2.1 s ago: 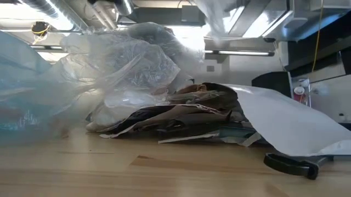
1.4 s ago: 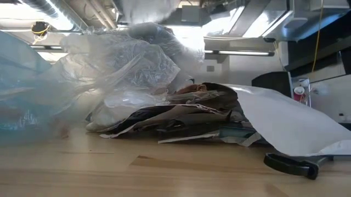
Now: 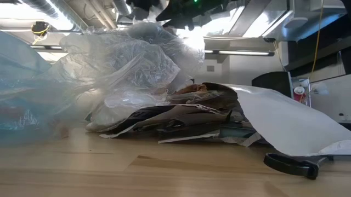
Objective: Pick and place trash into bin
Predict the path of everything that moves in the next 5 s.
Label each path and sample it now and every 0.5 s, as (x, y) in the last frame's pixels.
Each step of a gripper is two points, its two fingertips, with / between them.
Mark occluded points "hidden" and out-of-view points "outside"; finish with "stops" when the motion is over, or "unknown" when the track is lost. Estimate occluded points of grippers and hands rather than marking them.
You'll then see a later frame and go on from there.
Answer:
translucent plastic wrap: (150, 20) (147, 30) hidden hidden hidden hidden hidden hidden hidden hidden hidden
large clear plastic bag: (114, 76) (114, 76) (114, 76) (114, 76) (114, 76) (114, 76) (114, 76) (114, 76) (114, 76) (114, 74) (120, 60)
robot's left gripper: (154, 12)/(160, 9) (144, 42)/(151, 40) (143, 70)/(150, 68) (136, 43)/(143, 38) (149, 21)/(156, 14) (148, 71)/(155, 68) (143, 23)/(149, 17) outside (121, 11)/outside (123, 15)/outside (124, 14)/outside
robot's right gripper: (157, 20)/(163, 27) (168, 2)/(173, 11) outside/(176, 4) outside/(175, 5) outside/(174, 3) outside/(175, 5) outside/(177, 5) (215, 0)/(215, 14) (219, 44)/(211, 53) (184, 46)/(177, 50) (170, 11)/(170, 11)

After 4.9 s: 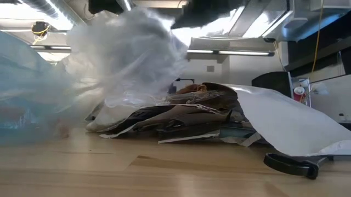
large clear plastic bag: (114, 66) (141, 36) (171, 4) (186, 7) (186, 21) (172, 40) (164, 43) (158, 41) (155, 42) (167, 48) (173, 50)
robot's left gripper: (124, 14)/outside outside outside outside outside (142, 2)/outside (135, 37)/(141, 36) (133, 41)/(134, 40) (138, 41)/(138, 41) (142, 64)/(142, 64) (143, 60)/(143, 60)
robot's right gripper: (172, 25)/(172, 25) outside outside outside outside outside outside outside/(152, 2) outside outside/(181, 1) outside/(180, 0)

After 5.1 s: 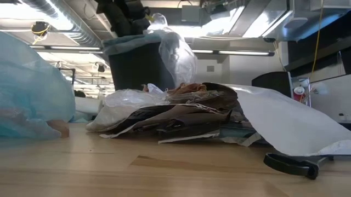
gray trash bin with liner: (145, 74) (144, 74) (135, 70) (121, 65) (118, 63) stops
large clear plastic bag: (173, 50) (173, 50) (155, 44) (125, 32) (117, 32) (113, 35) (109, 36) (106, 37) (107, 39) (104, 36) (88, 8)
robot's left gripper: (142, 60)/(142, 60) (140, 60)/(140, 60) (140, 60)/(140, 60) (125, 64)/(125, 64) (123, 61)/(124, 59) (116, 30)/(119, 24) (108, 31)/(112, 26) (110, 16)/(113, 11) (100, 8)/(102, 1) outside (118, 40)/(120, 36)
robot's right gripper: outside/(180, 0) (187, 28)/(190, 29) (170, 69)/(172, 71) (152, 62)/(154, 65) (153, 64)/(155, 67) stops

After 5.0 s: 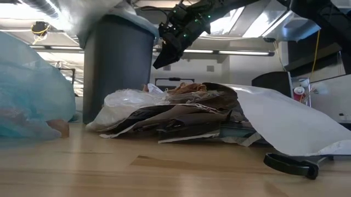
large clear plastic bag: (88, 8) (108, 4) (107, 6) (107, 7) (107, 7) hidden hidden hidden hidden hidden hidden
robot's left gripper: (118, 40)/(120, 36) (122, 68)/(125, 65) (118, 79)/(122, 76) (124, 32)/(127, 29) (113, 9)/(114, 1) (100, 2)/outside (120, 36)/(122, 32) (126, 62)/(127, 60) (129, 77)/(131, 76) (131, 63)/(133, 61) (129, 22)/(133, 17)
robot's right gripper: (154, 65)/(155, 67) (154, 65)/(155, 67) (153, 65)/(155, 67) (154, 65)/(155, 67) (154, 65)/(155, 67) (154, 65)/(155, 67) (154, 65)/(155, 67) (154, 65)/(155, 67) (154, 65)/(155, 67) (154, 60)/(155, 62) (155, 50)/(157, 52)

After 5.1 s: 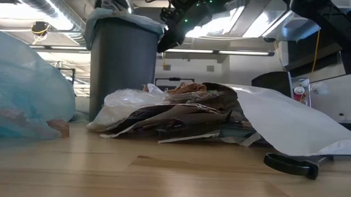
gray trash bin with liner: (123, 65) (122, 65) (120, 64) (119, 64) (119, 64) (118, 64) (115, 62) stops
brown paper scrap: (162, 97) (162, 97) (162, 97) (162, 97) (162, 97) (162, 97) (162, 97) (158, 93) (145, 80) hidden (125, 3)
robot's left gripper: (123, 15)/(126, 8) (119, 33)/(122, 26) (121, 73)/(123, 70) (127, 31)/(129, 27) outside (101, 9)/outside (101, 3)/outside (101, 4)/outside outside outside outside
robot's right gripper: (156, 50)/(158, 52) (156, 51)/(158, 53) (159, 52)/(160, 54) (174, 30)/(175, 34) (191, 7)/(190, 14) (190, 41)/(189, 47) (182, 79)/(178, 78) (177, 98)/(171, 92) (181, 53)/(180, 53) outside outside

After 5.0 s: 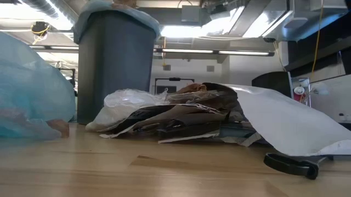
gray trash bin with liner: (115, 62) (121, 64) (126, 66) (135, 70) (144, 74) stops
crumpled brown paper: (192, 92) (192, 92) (192, 92) (192, 92) (192, 92) (192, 92) (191, 95) (191, 95) (192, 68) (192, 8) (202, 1)
white paper scrap: hidden hidden hidden hidden hidden hidden hidden hidden (140, 74) (131, 15) hidden
robot's left gripper: outside (73, 21)/(71, 12) (96, 54)/(96, 48) (126, 67)/(128, 64) (142, 74)/(145, 73) (125, 49)/(127, 44) (115, 51)/(117, 45) (115, 53)/(116, 47) (114, 52)/(116, 46) (108, 20)/(109, 12) (103, 16)/(103, 7)
robot's right gripper: outside (141, 1)/(146, 8) (143, 4)/(149, 12) outside/(169, 2) outside/(184, 4) (169, 17)/(169, 26) (156, 90)/(155, 89) (158, 110)/(157, 109) (156, 57)/(156, 57) outside outside

